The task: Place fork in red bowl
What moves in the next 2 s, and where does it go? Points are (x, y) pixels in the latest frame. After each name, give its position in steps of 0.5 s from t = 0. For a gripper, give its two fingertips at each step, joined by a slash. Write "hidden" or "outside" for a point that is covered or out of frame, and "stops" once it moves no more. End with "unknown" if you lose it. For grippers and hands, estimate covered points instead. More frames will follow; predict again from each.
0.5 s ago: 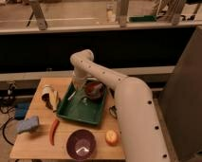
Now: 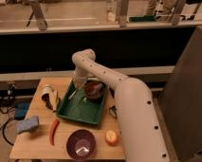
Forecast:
white plastic fork: (75, 92) (77, 90) (83, 87) (89, 84) (89, 87)
robot's right gripper: (77, 90)/(76, 89) (79, 88)/(78, 87) (84, 86)/(83, 85) (93, 88)/(84, 81) (98, 90)/(82, 79)

